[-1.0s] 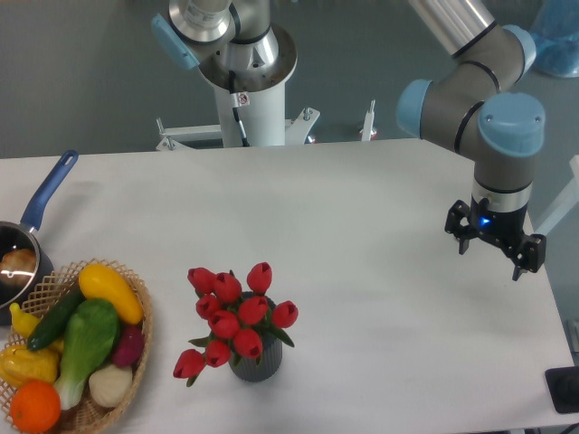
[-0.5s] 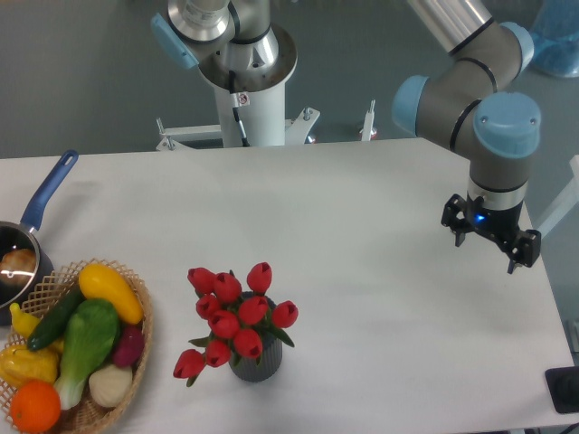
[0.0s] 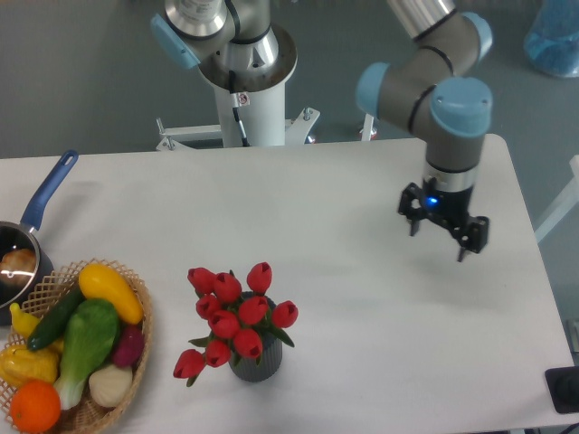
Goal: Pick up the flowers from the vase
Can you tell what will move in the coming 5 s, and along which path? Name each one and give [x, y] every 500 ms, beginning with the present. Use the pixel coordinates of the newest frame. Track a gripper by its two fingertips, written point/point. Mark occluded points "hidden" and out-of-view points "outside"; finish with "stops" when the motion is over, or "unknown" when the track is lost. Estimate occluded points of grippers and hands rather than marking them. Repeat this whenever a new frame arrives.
bouquet of red tulips: [235, 320] [235, 320] [235, 320] [235, 320] [235, 320] [233, 319] [225, 317] [241, 316] [234, 292] [272, 239] [332, 229]
gripper: [459, 252]/[415, 229] [387, 271]/[341, 245] [342, 278]/[295, 248] [299, 290]/[252, 254] [284, 321]/[239, 281] [269, 322]/[228, 281] [246, 312]/[242, 308] [256, 303]/[256, 303] [244, 281]/[244, 281] [265, 235]/[265, 235] [304, 196]/[304, 196]

